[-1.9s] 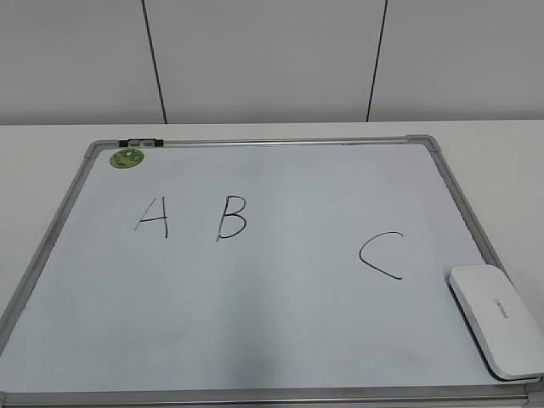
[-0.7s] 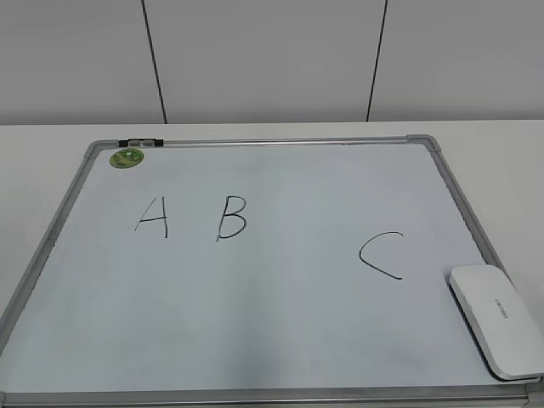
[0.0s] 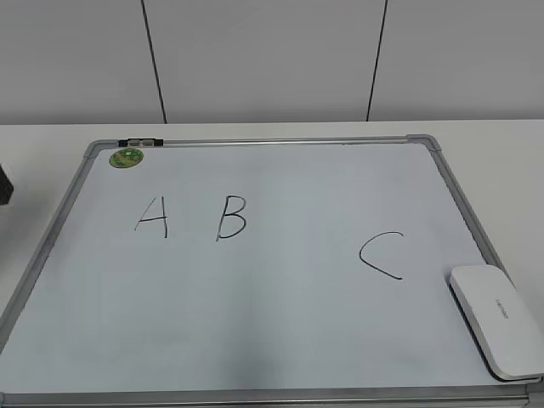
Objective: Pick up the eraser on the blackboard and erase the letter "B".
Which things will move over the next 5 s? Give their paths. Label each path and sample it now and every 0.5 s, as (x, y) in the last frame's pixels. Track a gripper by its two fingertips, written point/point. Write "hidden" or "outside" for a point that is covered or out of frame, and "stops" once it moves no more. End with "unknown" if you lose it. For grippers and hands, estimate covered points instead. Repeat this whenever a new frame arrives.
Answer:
robot's left gripper: (17, 168)/(69, 169) (81, 196)/(112, 196) (93, 211)/(112, 210) (101, 213)/(116, 211) (109, 212)/(111, 212) stops
robot's right gripper: outside outside outside outside outside outside outside outside (518, 284)/outside (486, 312)/(541, 309) (470, 326)/(522, 324)

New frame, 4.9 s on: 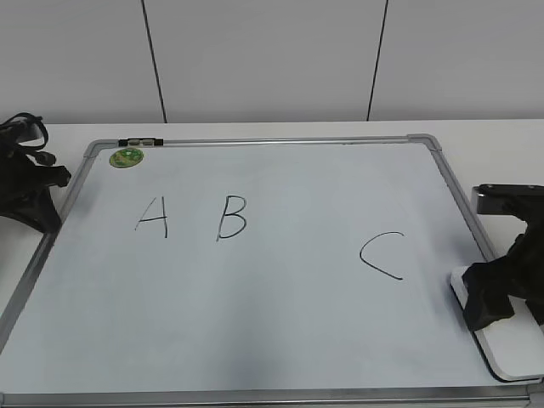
white eraser: (498, 320) (498, 290) (462, 258) (373, 222) (284, 187) (281, 198) (279, 208) (270, 209) (240, 222) (228, 228) (237, 218)
robot's right gripper: (471, 325)/(523, 323) (471, 328)/(517, 326) (433, 249)/(476, 242) (322, 201)/(356, 190) (264, 190)/(295, 179) (257, 214)/(287, 202) (255, 215)/(284, 203) (251, 214)/(279, 202) (214, 234)/(242, 216) (205, 242)/(232, 221) (215, 231)/(243, 212)

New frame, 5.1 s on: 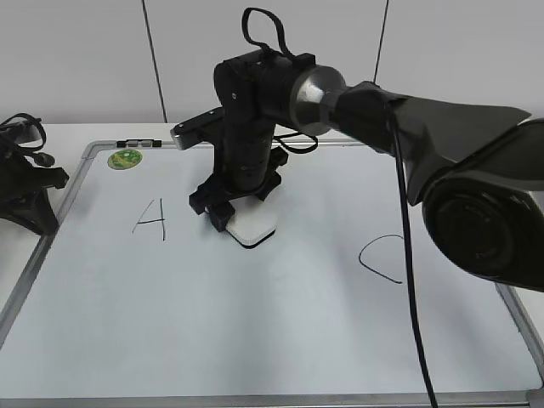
white eraser: (241, 215) (273, 194) (273, 190) (257, 199) (241, 208) (264, 199) (288, 165) (369, 127) (443, 170) (466, 212) (458, 224)
robot's right gripper: (223, 223)/(250, 205) (257, 200)/(284, 185) (259, 201)/(283, 183) (240, 216)/(263, 195) (226, 226)/(248, 204) (257, 211)/(279, 190) (274, 192)/(297, 171) (336, 118)/(367, 100) (464, 184)/(506, 180) (438, 222)/(476, 220) (429, 228)/(475, 228)

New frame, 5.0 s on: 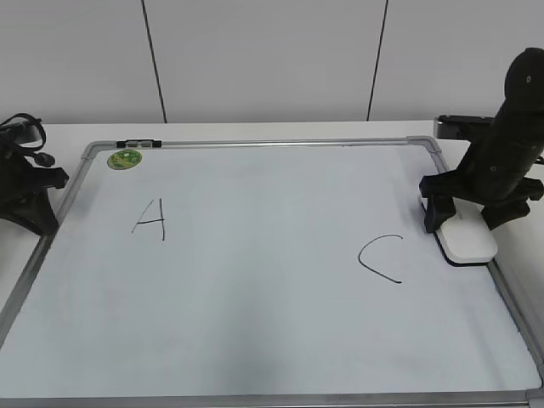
robot's left gripper: (107, 216)/(110, 215) (102, 210)/(115, 208) (81, 120)/(109, 116) outside outside outside outside outside outside outside outside
robot's right gripper: (429, 228)/(475, 228) (440, 159)/(489, 157) (474, 121)/(527, 115) outside outside outside outside outside outside outside outside

